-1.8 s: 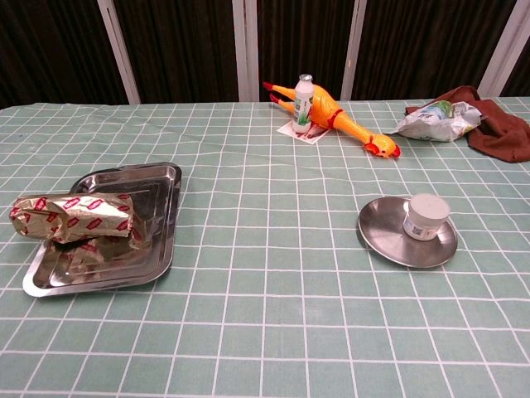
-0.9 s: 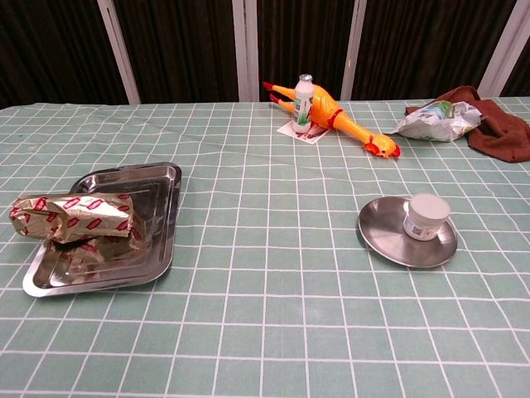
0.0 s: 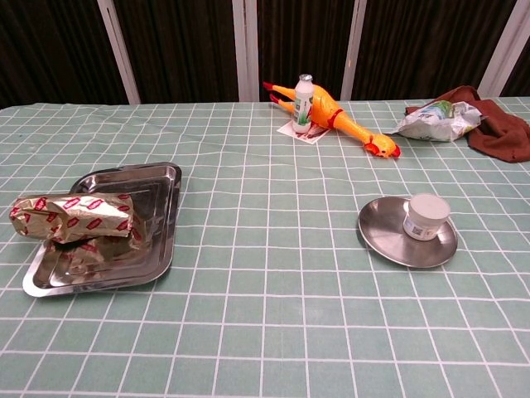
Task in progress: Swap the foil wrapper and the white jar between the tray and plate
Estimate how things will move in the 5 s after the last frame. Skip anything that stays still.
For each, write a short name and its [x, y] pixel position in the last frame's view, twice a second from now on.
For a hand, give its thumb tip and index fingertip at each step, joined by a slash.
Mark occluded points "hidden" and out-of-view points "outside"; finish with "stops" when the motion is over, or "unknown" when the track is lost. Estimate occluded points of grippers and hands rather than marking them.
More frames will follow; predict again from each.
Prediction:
gold foil wrapper with red logos: [72, 216] [72, 216] [72, 216] [77, 214] [84, 197] [142, 148] [215, 135] [240, 170] [243, 178] stops
left robot hand: outside outside [86, 241]/[115, 187] [89, 229]/[121, 189] [99, 204]/[124, 175] [157, 153]/[174, 125] [227, 140]/[242, 113] [242, 192]/[269, 152] [194, 148]/[224, 89] [157, 106]/[187, 35] outside

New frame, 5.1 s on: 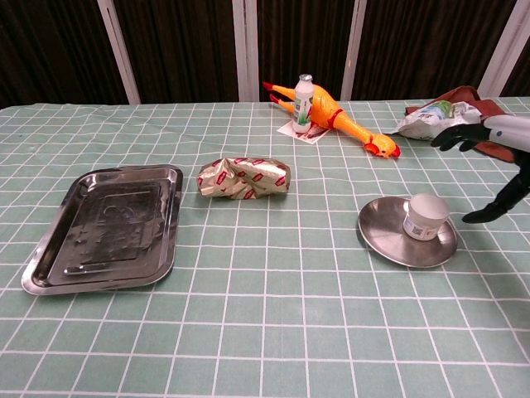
small white jar: [426, 216] [426, 216] [426, 216] [426, 216] [424, 219] [417, 215] [375, 204] [312, 223] [295, 240] [295, 250] [296, 252]
right robot hand: [464, 219]/[431, 144] [431, 235]/[396, 174] [425, 231]/[397, 181] [418, 232]/[394, 186] [414, 230]/[397, 191] [406, 226]/[395, 191] [363, 217]/[353, 181] [297, 238]/[286, 199] [282, 255]/[272, 218] [278, 266]/[259, 226] [276, 222]/[254, 162]

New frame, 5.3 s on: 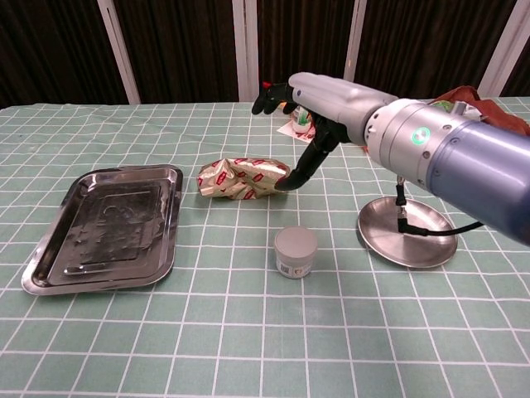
gold foil wrapper with red logos: [243, 178] [243, 178] [241, 180] [244, 171] [253, 144] [337, 127] [431, 153] [447, 193] [420, 210] [404, 218] [403, 226]
right robot hand: [276, 187]/[253, 113] [264, 182]/[250, 119] [253, 199]/[245, 148] [252, 185]/[252, 153] [262, 152]/[265, 123] [349, 137]/[350, 103] [447, 164]/[445, 130] [464, 206]/[459, 172] [437, 224]/[431, 190] [425, 232]/[410, 188] [446, 242]/[417, 177]

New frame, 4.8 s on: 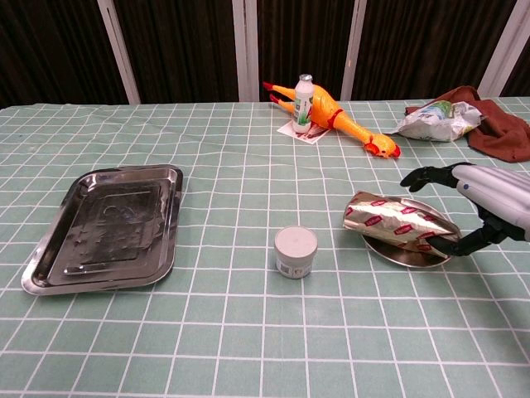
small white jar: [296, 252] [296, 252] [296, 252] [296, 252] [296, 252] [296, 252] [296, 252] [295, 252] [288, 251] [277, 237] [225, 200]
left robot hand: outside outside outside [178, 234]/[236, 174] [220, 260]/[271, 200] [275, 280]/[320, 222] [298, 279]/[338, 227] [301, 279]/[331, 241] [301, 272]/[321, 245] [293, 257]/[309, 233] [243, 219]/[260, 194]
right robot hand: [426, 239]/[402, 184] [475, 248]/[441, 166] outside outside outside outside outside outside outside outside outside

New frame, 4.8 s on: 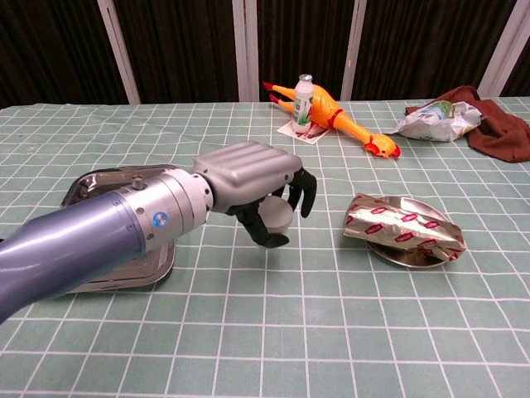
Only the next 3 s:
small white jar: [272, 221] [156, 169] [72, 172] [68, 204] [87, 220] stops
left robot hand: [288, 240]/[304, 216] [176, 187]/[194, 162] [93, 186]/[111, 163] [87, 216]/[102, 196] [93, 235]/[118, 205] [48, 208]/[85, 155] outside

